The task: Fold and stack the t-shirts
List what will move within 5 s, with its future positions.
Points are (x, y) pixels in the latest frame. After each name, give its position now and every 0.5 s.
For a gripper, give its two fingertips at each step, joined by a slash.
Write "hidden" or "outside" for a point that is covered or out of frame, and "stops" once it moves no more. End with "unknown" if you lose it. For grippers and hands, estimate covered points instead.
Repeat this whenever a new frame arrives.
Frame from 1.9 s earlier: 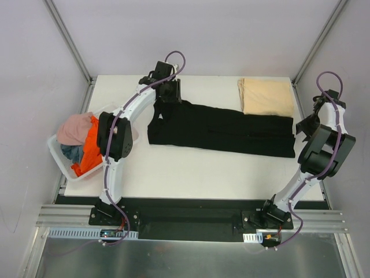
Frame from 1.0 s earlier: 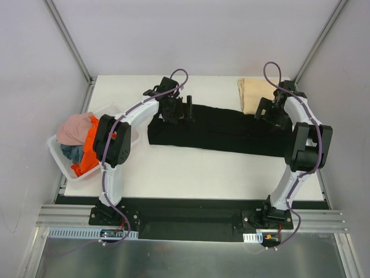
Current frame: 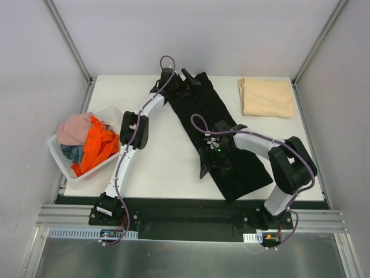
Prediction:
black t-shirt: (219, 138) (218, 137) (217, 137) (209, 140) (205, 139) (203, 135) (200, 131) (197, 133) stops
robot's left gripper: (191, 92)/(200, 83) (197, 85)/(208, 77) (187, 83)/(198, 75) (191, 62)/(203, 56) (186, 81)/(199, 76) (194, 118)/(208, 113) (188, 103)/(201, 96) (185, 114)/(199, 109) (166, 177)/(184, 173) (176, 188)/(182, 186) (180, 188)/(180, 188)
robot's right gripper: (201, 178)/(217, 179) (214, 164)/(233, 164) (226, 164)/(244, 167) (208, 182)/(225, 183) (199, 174)/(215, 173) (221, 161)/(237, 164) (220, 157)/(235, 161) (217, 156)/(231, 160) (218, 181)/(233, 185) (221, 186)/(229, 189) (223, 189)/(223, 189)

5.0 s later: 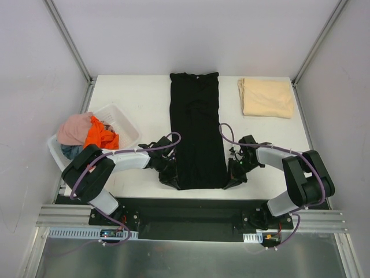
black t-shirt: (197, 133) (199, 138) (199, 127) (199, 119) (200, 117) (200, 116) (200, 116) (200, 116) (200, 117) (199, 118) (198, 122)
robot's left gripper: (180, 188)/(180, 188) (178, 192)/(178, 192) (183, 157)/(183, 157) (182, 131)/(182, 131) (183, 119)/(183, 119) (180, 118)/(185, 116) (170, 125)/(186, 120) (168, 150)/(184, 145) (171, 150)/(180, 147) (177, 149)/(177, 149) (177, 151)/(177, 151)
robot's right gripper: (223, 189)/(223, 189) (221, 201)/(221, 201) (218, 164)/(218, 164) (217, 132)/(217, 132) (219, 123)/(219, 123) (219, 121)/(221, 121) (216, 123)/(232, 127) (218, 149)/(233, 155) (218, 148)/(232, 155) (219, 151)/(225, 155) (219, 157)/(219, 157)

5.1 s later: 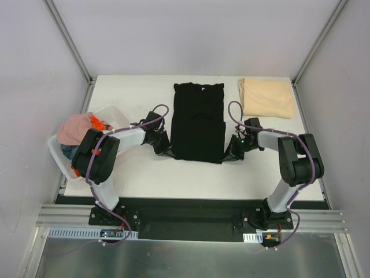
black t-shirt: (198, 123) (197, 137) (196, 142) (194, 141) (194, 135) (196, 129) (196, 129) (195, 130) (194, 133) (193, 139) (193, 137)
robot's left gripper: (175, 156)/(175, 156) (173, 166)/(173, 166) (170, 142)/(170, 142) (170, 126)/(170, 126) (177, 111)/(177, 111) (175, 106)/(186, 102) (175, 110)/(190, 105) (178, 131)/(191, 125) (177, 143)/(191, 138) (180, 128)/(194, 122) (175, 127)/(187, 119)
robot's right gripper: (220, 161)/(220, 161) (223, 175)/(223, 175) (223, 153)/(223, 153) (222, 138)/(222, 138) (224, 122)/(224, 122) (223, 109)/(227, 112) (208, 111)/(220, 118) (202, 109)/(214, 117) (203, 109)/(214, 116) (204, 130)/(214, 136) (206, 147)/(218, 154)

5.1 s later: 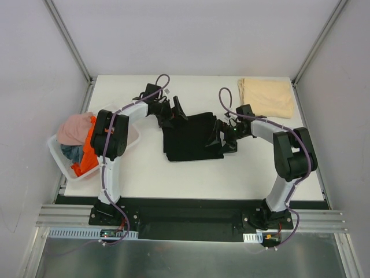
black t-shirt: (193, 137) (193, 137) (193, 137) (193, 137) (192, 137) (202, 126) (227, 101) (239, 89) (246, 80) (252, 73) (255, 78)
robot's left gripper: (175, 126)/(188, 119) (167, 104)/(181, 100) (140, 131)/(157, 127) (141, 131)/(158, 126) (143, 129)/(161, 125) (141, 130)/(159, 125) (136, 132)/(155, 127) (135, 131)/(154, 126) (131, 129)/(150, 123) stops
robot's right gripper: (206, 145)/(218, 152) (234, 101)/(253, 103) (219, 126)/(237, 127) (206, 135)/(223, 134) (208, 138)/(214, 138) (217, 123)/(217, 123) (246, 90)/(247, 90) (255, 79)/(255, 79) (260, 72)/(260, 72) (266, 64)/(266, 64) (269, 65)/(269, 65)

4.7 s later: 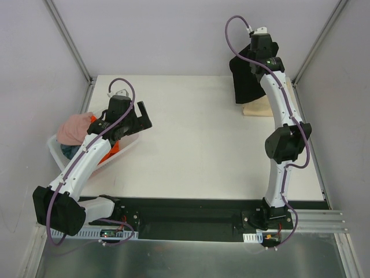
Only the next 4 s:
black t-shirt: (252, 74) (258, 82) (262, 89) (266, 92) (267, 93) stops
robot's left gripper: (131, 129)/(150, 123) (132, 130)/(151, 124) (134, 129)/(153, 123) (136, 128)/(154, 122) (135, 122)/(154, 116) (134, 121)/(153, 115) (137, 124)/(155, 118) (135, 121)/(154, 115) (134, 135)/(152, 129)
robot's right gripper: (267, 64)/(267, 64) (274, 69)/(274, 69) (277, 80)/(277, 80) (273, 82)/(284, 82) (274, 77)/(294, 78) (266, 70)/(284, 74) (270, 76)/(281, 87) (277, 66)/(291, 76) (258, 125)/(274, 133)

